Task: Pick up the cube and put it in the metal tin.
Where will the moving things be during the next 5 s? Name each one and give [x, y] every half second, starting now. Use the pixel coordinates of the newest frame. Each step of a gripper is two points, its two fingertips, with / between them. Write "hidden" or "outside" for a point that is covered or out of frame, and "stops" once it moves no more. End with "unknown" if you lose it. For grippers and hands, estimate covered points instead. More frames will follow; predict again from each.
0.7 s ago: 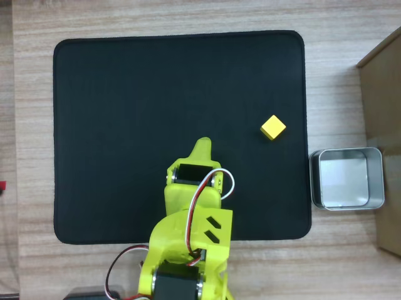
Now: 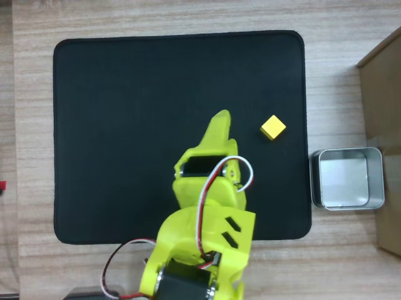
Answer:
yellow cube: [273, 127] hidden hidden hidden hidden hidden [338, 114] hidden hidden [348, 178] [348, 178]
gripper: [234, 136]/[231, 118] [272, 141]/[261, 109] [281, 143]/[255, 109] [282, 141]/[260, 111] [277, 137]/[271, 129] [289, 114]/[287, 103] [366, 141]/[370, 129] [377, 172]/[378, 161] [364, 192]/[358, 124] [346, 146]/[348, 100] [232, 103]/[229, 79]

